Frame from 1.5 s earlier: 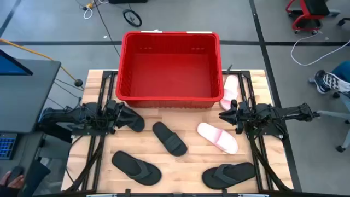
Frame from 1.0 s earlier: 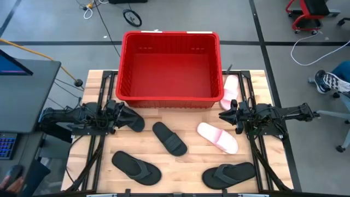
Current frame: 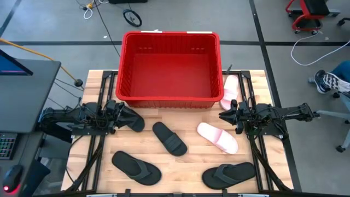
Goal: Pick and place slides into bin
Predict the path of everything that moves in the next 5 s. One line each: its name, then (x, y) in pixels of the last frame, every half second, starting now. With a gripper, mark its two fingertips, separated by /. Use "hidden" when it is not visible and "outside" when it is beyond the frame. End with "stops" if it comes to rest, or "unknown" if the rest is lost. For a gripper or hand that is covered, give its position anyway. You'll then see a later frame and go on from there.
pink slide: (230, 93) (230, 93) (230, 93) (230, 93) (230, 93) (230, 93) (230, 93) (230, 93) (231, 92) (231, 91) (226, 120)
robot's left gripper: (135, 116)/(133, 121) (112, 91)/(110, 98) (115, 65)/(119, 75) (134, 60)/(138, 70) (136, 61)/(138, 70) (140, 68)/(142, 77) (142, 71)/(144, 79) (147, 75)/(148, 82) stops
robot's right gripper: (219, 117)/(219, 114) (219, 117)/(219, 115) (223, 111)/(222, 109) (256, 89)/(255, 86) (227, 142)/(226, 141) (238, 137)/(239, 135) (225, 118)/(227, 114) (228, 110)/(231, 106) (228, 110)/(231, 106) (227, 111)/(227, 111) (224, 137)/(225, 136)

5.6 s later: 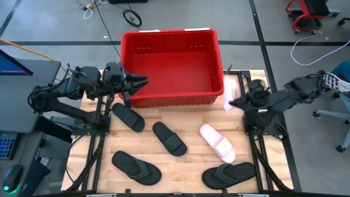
pink slide: (230, 94) (216, 49) hidden (188, 67) (182, 70) stops
robot's left gripper: (148, 77)/(149, 81) (147, 69)/(149, 71) (151, 69)/(151, 69) (151, 71)/(151, 72) (150, 72)/(151, 73) (150, 72)/(151, 73) (150, 72)/(151, 73) (156, 75)/(157, 75) (163, 83)/(163, 84) stops
robot's right gripper: (229, 101)/(229, 101) (212, 74)/(212, 74) (197, 70)/(197, 69) (191, 77)/(191, 76) (185, 82)/(185, 81) (185, 81)/(186, 77) (195, 94)/(196, 88) (217, 133)/(215, 126) (224, 147)/(220, 140) (223, 150)/(219, 143) (223, 153)/(222, 152)

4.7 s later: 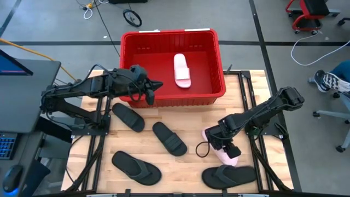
pink slide: (220, 146) (217, 146) (209, 122) (203, 61) (197, 66) (197, 68) (201, 67) stops
black flip-flop: (229, 177) (224, 177) (220, 176) stops
robot's right gripper: (225, 153)/(222, 148) (221, 151)/(220, 151) (214, 121)/(214, 121) (201, 70)/(201, 70) (197, 68)/(197, 68) (197, 69)/(197, 69) (202, 65)/(202, 65) (200, 66)/(201, 63) (184, 73)/(184, 69) (182, 71)/(183, 67) (180, 70)/(182, 64)

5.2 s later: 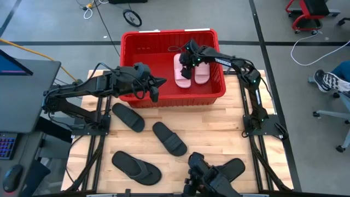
pink slide: (182, 71) (183, 73) (186, 70) (188, 67) (189, 66) (188, 68) stops
robot's left gripper: (167, 79)/(167, 80) (166, 79)/(167, 80) (166, 79)/(167, 80) (166, 79)/(167, 80) (167, 80)/(167, 80) (166, 79)/(167, 80) (168, 91)/(169, 92) (166, 131)/(167, 133) (168, 138)/(173, 145) (164, 136)/(168, 143) (167, 141)/(169, 146)
robot's right gripper: (181, 72)/(183, 66) (182, 74)/(182, 71) (184, 71)/(184, 71) (191, 63)/(191, 63) (190, 63)/(190, 63) (186, 69)/(187, 64) (178, 91)/(177, 86) (194, 126)/(190, 121) (202, 148)/(197, 142) (197, 146)/(194, 140) (193, 140)/(191, 134)

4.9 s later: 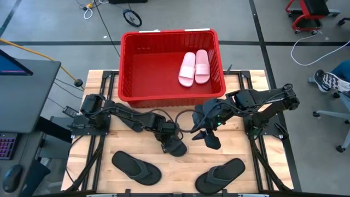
black slide: (170, 140) (168, 142) (160, 99) (157, 68) (164, 64) (174, 74) (184, 84) (189, 86) (192, 86) (194, 86) (194, 89)
robot's left gripper: (166, 140)/(169, 146) (168, 151)/(168, 152) (163, 121)/(163, 121) (157, 62)/(157, 62) (164, 70)/(164, 70) (175, 82)/(175, 82) (190, 87)/(190, 87) (193, 97)/(194, 97) (197, 89)/(200, 88) (198, 82)/(202, 82) (197, 95)/(200, 96)
robot's right gripper: (193, 140)/(191, 134) (191, 136)/(190, 130) (198, 133)/(199, 127) (194, 114)/(196, 108) (195, 102)/(197, 96) (196, 92)/(198, 87) (196, 82)/(198, 77) (196, 82)/(199, 77) (199, 84)/(201, 79) (203, 86)/(206, 81) (203, 86)/(205, 81)

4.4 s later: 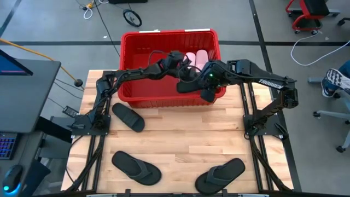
robot's left gripper: (200, 81)/(203, 80) (195, 93)/(199, 94) (196, 95)/(200, 96) (193, 86)/(197, 86) (175, 90)/(178, 91) (132, 118)/(137, 121) (126, 125)/(131, 129) (126, 119)/(131, 122) (140, 128)/(142, 130) (139, 130)/(144, 134) (140, 128)/(144, 131)
robot's right gripper: (203, 86)/(205, 81) (203, 86)/(206, 81) (203, 87)/(205, 82) (202, 90)/(204, 84) (204, 91)/(206, 85) (202, 90)/(204, 84) (200, 90)/(202, 84) (200, 91)/(202, 85) (188, 117)/(186, 111) (188, 125)/(187, 120) (188, 125)/(187, 119)

